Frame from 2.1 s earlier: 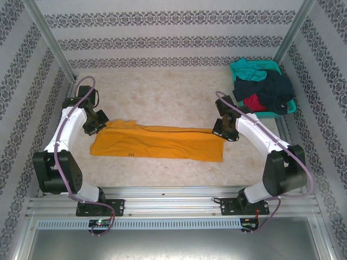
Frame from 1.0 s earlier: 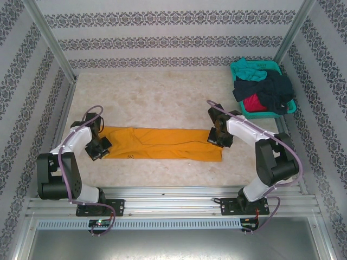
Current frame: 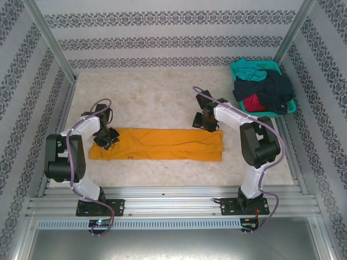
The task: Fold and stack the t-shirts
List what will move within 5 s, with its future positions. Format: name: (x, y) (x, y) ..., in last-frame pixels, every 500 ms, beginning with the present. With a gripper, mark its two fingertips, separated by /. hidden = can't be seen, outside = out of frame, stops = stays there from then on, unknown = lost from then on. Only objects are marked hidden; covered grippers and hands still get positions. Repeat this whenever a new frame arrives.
orange t-shirt: (156, 144) (160, 135) (165, 137) (164, 135) (163, 132) (164, 129) (176, 121) (185, 117) (185, 117) (183, 118) (172, 122)
robot's left gripper: (114, 146)/(117, 143) (119, 121)/(126, 116) (135, 105)/(150, 97) (123, 101)/(140, 93) (115, 130)/(131, 121) (117, 127)/(133, 120) (126, 124)/(143, 120) (139, 120)/(155, 118) (180, 124)/(191, 134) (186, 142)/(191, 157) (172, 141)/(179, 157)
robot's right gripper: (203, 121)/(212, 123) (202, 132)/(210, 134) (187, 140)/(197, 139) (172, 109)/(183, 108) (160, 100)/(169, 99) (161, 99)/(161, 99) (188, 85)/(188, 85) (194, 77)/(204, 80) (211, 106)/(227, 112) (228, 108)/(246, 117) (210, 113)/(230, 113)

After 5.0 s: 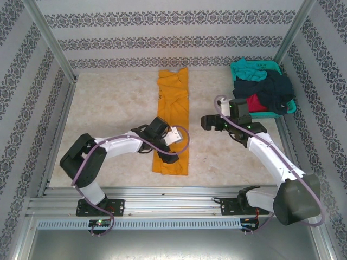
orange t-shirt: (172, 122) (172, 122) (172, 122) (173, 123) (174, 125) (174, 121) (174, 113) (174, 111) stops
robot's left gripper: (172, 142)/(179, 157) (137, 123)/(151, 126) (126, 121)/(140, 123) (125, 122)/(139, 125) (125, 124)/(139, 128) (124, 124)/(138, 133) (124, 129)/(137, 139) (124, 128)/(138, 139) (124, 129)/(138, 139) (124, 130)/(138, 139) (129, 129)/(142, 138)
robot's right gripper: (211, 113)/(230, 113) (173, 147)/(182, 130) (170, 164)/(172, 150) (170, 162)/(170, 155) (174, 157)/(174, 157) (179, 140)/(179, 140) (176, 119)/(176, 119) (177, 112)/(177, 112) (177, 107)/(177, 107) (178, 108)/(178, 108) (175, 109)/(182, 96)

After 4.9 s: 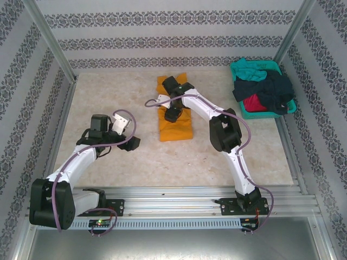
orange t-shirt: (175, 108) (175, 108) (175, 108) (177, 108) (177, 108) (177, 108) (178, 114) (178, 119) (179, 130) (178, 128) (177, 126)
robot's left gripper: (128, 130)/(141, 139) (138, 130)/(151, 139) (139, 128)/(151, 137) (137, 125)/(150, 135) (134, 126)/(148, 136) (131, 125)/(146, 135) (129, 127)/(145, 136) (132, 120)/(148, 116) (152, 129)/(161, 123) (161, 129)/(162, 128) (163, 130)/(163, 130)
robot's right gripper: (176, 111)/(181, 100) (176, 102)/(189, 93) (179, 109)/(190, 106) (183, 114)/(197, 108) (182, 134)/(186, 122) (182, 136)/(185, 126) (183, 131)/(183, 131) (186, 139)/(186, 139) (187, 147)/(187, 147) (184, 139)/(184, 138) (184, 121)/(184, 121)

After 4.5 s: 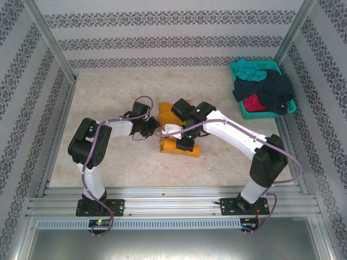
orange t-shirt: (178, 128) (177, 126) (177, 124) (176, 123) (176, 121) (175, 119) (174, 120) (172, 130) (170, 135) (170, 138) (170, 138)
robot's left gripper: (161, 129)/(162, 128) (163, 130)/(163, 130) (163, 130)/(163, 130) (163, 130)/(163, 130) (163, 130)/(163, 130) (153, 134)/(158, 130) (157, 121)/(167, 114) (160, 130)/(166, 126) (151, 127)/(164, 123) (156, 126)/(166, 124) (161, 125)/(166, 123)
robot's right gripper: (184, 139)/(184, 139) (184, 121)/(184, 121) (183, 109)/(183, 108) (182, 102)/(182, 102) (177, 100)/(182, 92) (187, 94)/(202, 92) (183, 109)/(190, 111) (184, 125)/(190, 127) (190, 122)/(202, 125) (186, 124)/(192, 127) (186, 121)/(190, 123)

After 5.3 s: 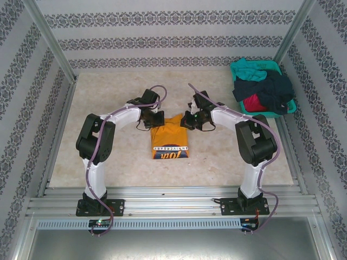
orange t-shirt: (170, 138) (167, 135) (164, 131) (158, 132) (155, 132) (155, 132) (159, 135) (162, 138) (163, 139) (164, 141) (165, 144)
robot's left gripper: (165, 124)/(165, 124) (157, 119)/(157, 119) (151, 116)/(151, 116) (140, 126)/(141, 126) (131, 114)/(146, 112) (135, 120)/(147, 118) (152, 121)/(158, 120) (158, 121)/(169, 119) (131, 128)/(143, 121) (131, 131)/(141, 124) (136, 135)/(145, 128)
robot's right gripper: (186, 122)/(186, 122) (182, 114)/(182, 114) (175, 107)/(175, 107) (171, 109)/(180, 110) (181, 120)/(191, 122) (180, 117)/(190, 119) (180, 131)/(181, 131) (182, 128)/(192, 125) (163, 120)/(169, 111) (166, 129)/(168, 126) (169, 129)/(171, 124)

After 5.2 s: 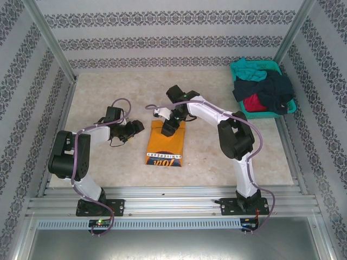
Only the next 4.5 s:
robot's left gripper: (136, 134)/(145, 128) (136, 134)/(145, 128) (143, 132)/(151, 127) (152, 133)/(156, 131) (157, 135)/(157, 135) (158, 135)/(158, 135) (158, 135)/(158, 135) (158, 135)/(158, 135) (157, 136)/(157, 136) (153, 139)/(157, 137)
robot's right gripper: (168, 128)/(171, 120) (170, 132)/(172, 128) (171, 128)/(171, 128) (170, 127)/(170, 126) (171, 126)/(171, 126) (171, 115)/(171, 115) (172, 114)/(172, 113) (175, 120)/(176, 119) (176, 118)/(176, 118) (174, 120)/(184, 110)

